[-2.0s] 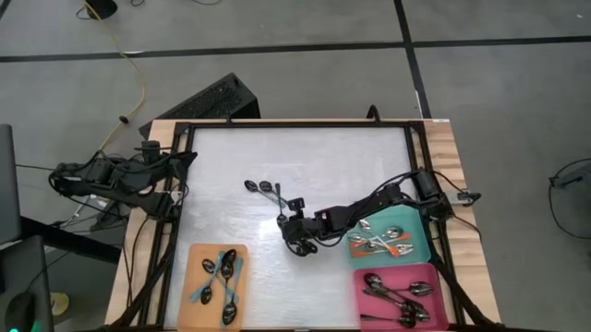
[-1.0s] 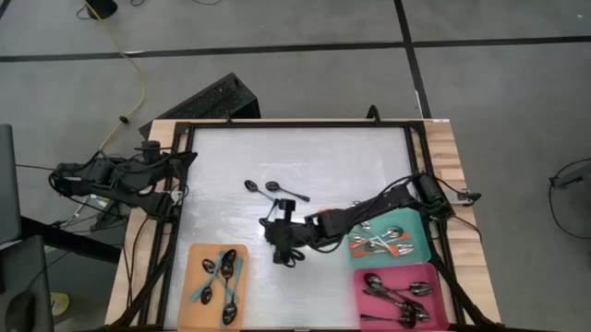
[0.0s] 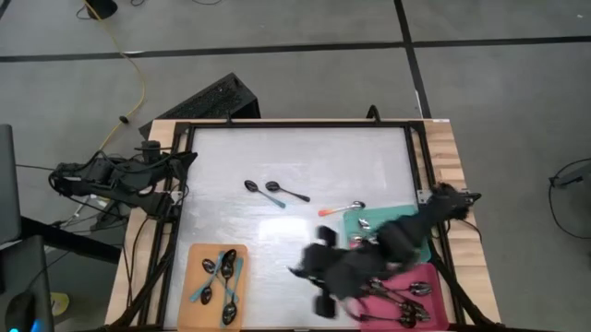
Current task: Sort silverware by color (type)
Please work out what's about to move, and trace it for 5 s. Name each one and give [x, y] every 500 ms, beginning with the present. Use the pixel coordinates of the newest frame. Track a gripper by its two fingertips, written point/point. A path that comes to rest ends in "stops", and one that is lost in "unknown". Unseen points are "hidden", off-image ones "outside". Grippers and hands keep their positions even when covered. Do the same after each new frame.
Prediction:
black spoon: [303, 270] hidden hidden hidden hidden hidden hidden [391, 301] stops
robot's right gripper: [297, 274]/[297, 274] [365, 294]/[365, 294] [391, 309]/[391, 309] [390, 296]/[390, 296] [388, 300]/[388, 300] [386, 304]/[386, 304] [383, 303]/[384, 301] [372, 296]/[375, 291] [332, 245]/[334, 239] [311, 222]/[311, 216] [329, 216]/[328, 210]

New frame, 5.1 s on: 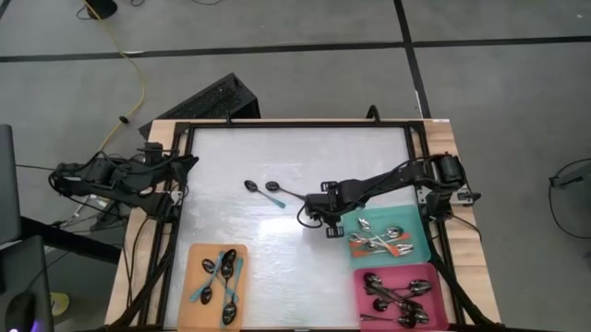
black spoon: [286, 191] [286, 191] [286, 191] [286, 191] [286, 191] [294, 185] stops
blue-handled spoon: [264, 194] [264, 194] [264, 194] [264, 194] [264, 194] [264, 194] [264, 194] [265, 194] [264, 200] [248, 212] [222, 233]
robot's right gripper: [326, 216]/[326, 211] [322, 213]/[322, 208] [309, 211]/[309, 206] [275, 199]/[276, 194] [269, 194]/[271, 187] [260, 195]/[265, 184] [262, 201]/[267, 191] [268, 198]/[268, 197] [264, 200]/[264, 200] [249, 215]/[249, 215] [223, 234]/[223, 233]

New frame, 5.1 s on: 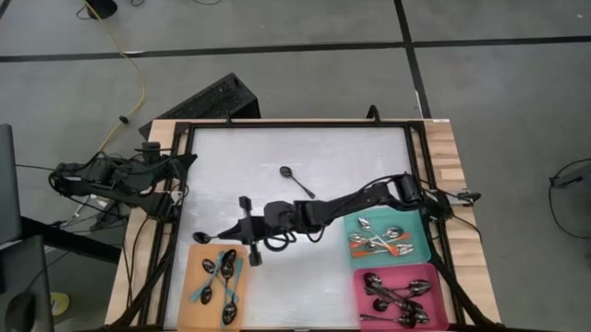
blue-handled spoon: [216, 237] [211, 236] [213, 243] [198, 267] [206, 270] [213, 278] [215, 277] [223, 279] stops
robot's right gripper: [220, 236]/[219, 236] [213, 237]/[213, 237] [215, 242]/[215, 242] [201, 270]/[200, 270] [208, 270]/[208, 270] [216, 279]/[215, 278] [216, 277]/[215, 275] [218, 277]/[214, 271] [214, 244]/[212, 237] [272, 192]/[273, 185] [325, 195]/[326, 188]

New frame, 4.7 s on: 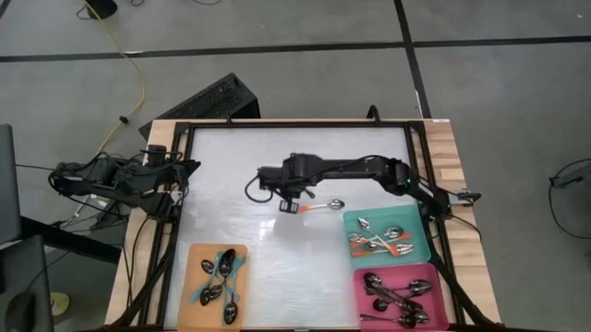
orange-handled spoon: [322, 207] [322, 207] [322, 207] [322, 207] [321, 207] [316, 200] [328, 198] hidden [380, 233] stops
robot's right gripper: [290, 190]/[292, 184] [331, 204]/[331, 198] [317, 209]/[317, 199] [317, 215]/[316, 203] [320, 208]/[320, 206] [312, 201]/[312, 201] [315, 195]/[315, 195] [367, 206]/[367, 205] [386, 230]/[387, 230] [378, 234]/[378, 233] [377, 234]/[378, 230]

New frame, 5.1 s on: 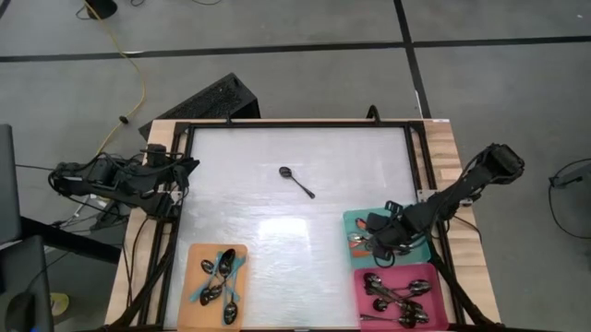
black spoon: [296, 182] [296, 182] [296, 182] [296, 182] [296, 181] [296, 181] [298, 177] [314, 190] [352, 241] [374, 272] [384, 291]
robot's right gripper: [376, 234]/[377, 230] [361, 232]/[362, 225] [311, 188]/[314, 179] [293, 180]/[299, 169] [290, 186]/[295, 177] [293, 184]/[293, 183] [288, 176]/[288, 176] [300, 178]/[300, 177] [346, 238]/[346, 237] [373, 287]/[374, 287] [382, 300]/[383, 299]

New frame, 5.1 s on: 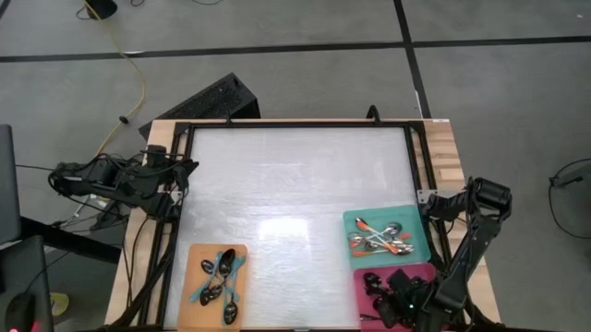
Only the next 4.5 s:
robot's left gripper: [193, 161]/[198, 163] [192, 159]/[197, 160] [195, 165]/[200, 165] [198, 158]/[202, 160] [195, 154]/[199, 157] [209, 168]/[211, 174] [226, 195]/[224, 203] [228, 206]/[225, 215] stops
robot's right gripper: [383, 302]/[385, 300] [378, 302]/[385, 294] [366, 266]/[363, 254] [382, 194]/[378, 180] [372, 183]/[367, 172] [367, 178]/[362, 169] [373, 191]/[367, 183] [367, 195]/[362, 186] [361, 195]/[358, 186] [359, 206]/[358, 198]

